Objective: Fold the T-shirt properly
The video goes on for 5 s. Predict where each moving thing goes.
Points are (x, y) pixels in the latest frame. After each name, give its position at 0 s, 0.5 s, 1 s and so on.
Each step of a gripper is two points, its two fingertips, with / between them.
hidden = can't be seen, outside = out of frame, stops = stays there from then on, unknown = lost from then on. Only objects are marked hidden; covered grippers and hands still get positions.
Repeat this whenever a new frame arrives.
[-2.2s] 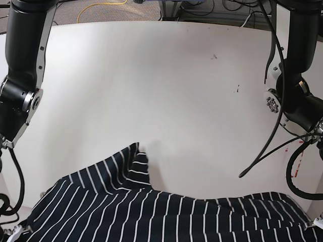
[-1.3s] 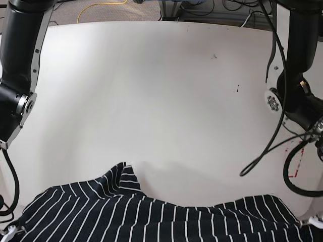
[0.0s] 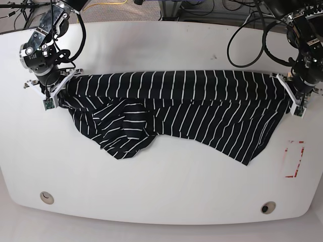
navy T-shirt with white stripes: (174, 106) (176, 95) (177, 87) (178, 86) (178, 86) (178, 86) (178, 86) (178, 86) (179, 85) (182, 82) (182, 82)
robot's left gripper: (289, 103)/(288, 103) (287, 77)/(286, 77) (293, 80)/(273, 72) (295, 106)/(275, 99) (292, 122)/(275, 122) (281, 133)/(266, 136) (280, 130)/(265, 132) (281, 133)/(266, 131) (272, 105)/(257, 102) (275, 95)/(260, 88) (280, 106)/(265, 100)
robot's right gripper: (61, 98)/(60, 98) (68, 79)/(67, 79) (71, 77)/(70, 77) (71, 78)/(70, 79) (71, 79)/(70, 79) (70, 81)/(70, 81) (70, 83)/(69, 83) stops

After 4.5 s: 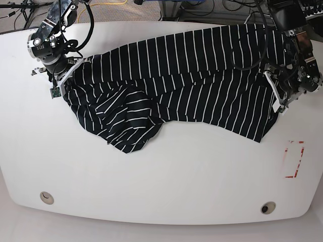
navy T-shirt with white stripes: (182, 82) (182, 82) (182, 82) (182, 82) (180, 82) (179, 82) (181, 93) (184, 140) (186, 187) (187, 222) (183, 192)
robot's left gripper: (275, 95)/(260, 88) (280, 106)/(265, 100) (294, 114)/(280, 112) (277, 116)/(264, 115) (261, 117)/(247, 113) (240, 115)/(239, 115) (258, 144)/(257, 143) (283, 190)/(282, 189) outside outside (310, 236)/(309, 237)
robot's right gripper: (69, 85)/(68, 85) (69, 86)/(69, 86) (69, 86)/(68, 86) (70, 86)/(69, 86) (70, 86)/(69, 86) (69, 88)/(68, 88) (63, 100)/(62, 100) (44, 141)/(43, 141) (23, 211)/(22, 212) outside (16, 212)/(14, 212)

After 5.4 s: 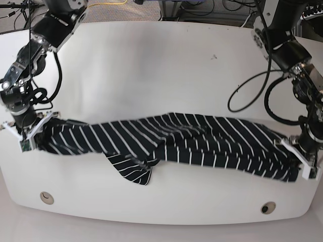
navy T-shirt with white stripes: (169, 143) (165, 110) (167, 98) (169, 93) stops
robot's left gripper: (292, 169)/(291, 169) (281, 105)/(280, 105) (288, 89)/(287, 89) (291, 91)/(284, 88) (295, 92)/(281, 87) (299, 96)/(285, 91) (299, 96)/(285, 91) (300, 102)/(286, 97) outside/(310, 106) (317, 94)/(302, 97) (296, 91)/(281, 91)
robot's right gripper: (39, 143)/(38, 143) (70, 87)/(69, 87) (78, 70)/(76, 70) (89, 69)/(62, 72) (82, 103)/(57, 105) (75, 119)/(53, 119) (89, 118)/(68, 117) (119, 122)/(98, 122) (110, 119)/(108, 119) stops

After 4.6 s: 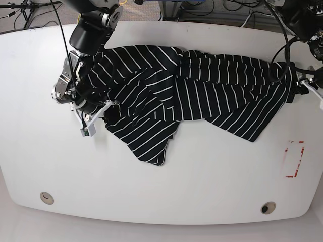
navy T-shirt with white stripes: (169, 93) (171, 92) (173, 92) (176, 91) (177, 101) (176, 139) (174, 194) (164, 227) (153, 197) (160, 147) (167, 125)
robot's left gripper: (312, 93)/(297, 96) (295, 90)/(280, 90) (286, 87)/(285, 87) (297, 100)/(296, 100) (306, 126)/(306, 126) (312, 177)/(311, 177) outside outside outside (303, 167)/(302, 167) (305, 125)/(305, 125)
robot's right gripper: (110, 119)/(109, 119) (110, 119)/(109, 119) (110, 118)/(109, 118) (98, 115)/(96, 115) (76, 132)/(74, 132) (48, 179)/(46, 179) outside outside outside (35, 141)/(34, 141) (58, 96)/(56, 96)

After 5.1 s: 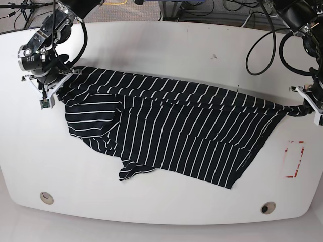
navy T-shirt with white stripes: (168, 123) (170, 114) (170, 111) (169, 110) (169, 109) (169, 109) (169, 109) (169, 109) (170, 112) (172, 114) (177, 112)
robot's left gripper: (306, 118)/(305, 118) (303, 96)/(302, 95) (301, 88)/(301, 88) (306, 109)/(290, 106) (278, 137)/(263, 138) (259, 158)/(245, 160) (245, 154)/(231, 155) (239, 152)/(229, 152) (236, 155)/(235, 155) (248, 164)/(247, 164) (270, 156)/(270, 155)
robot's right gripper: (59, 91)/(58, 91) (67, 69)/(65, 69) (69, 57)/(68, 57) (69, 58)/(68, 58) (77, 61)/(76, 61) (79, 66)/(78, 66) (79, 66)/(78, 67) (79, 66)/(78, 67) (79, 69)/(77, 70) stops

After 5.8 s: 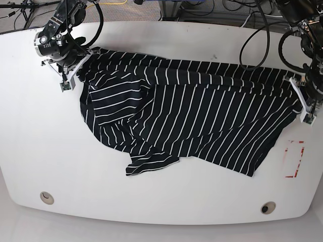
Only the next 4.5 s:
navy T-shirt with white stripes: (184, 109) (185, 109) (183, 120) (179, 154) (172, 193) (144, 199) (89, 182) (52, 169) (62, 171) (87, 176)
robot's left gripper: (300, 107)/(299, 107) (296, 88)/(296, 88) (302, 135)/(302, 135) (312, 198)/(311, 198) outside outside outside outside outside outside
robot's right gripper: (80, 72)/(79, 72) (80, 77)/(78, 78) (63, 115)/(62, 115) (32, 171)/(31, 171) (12, 238)/(10, 239) outside outside outside outside outside

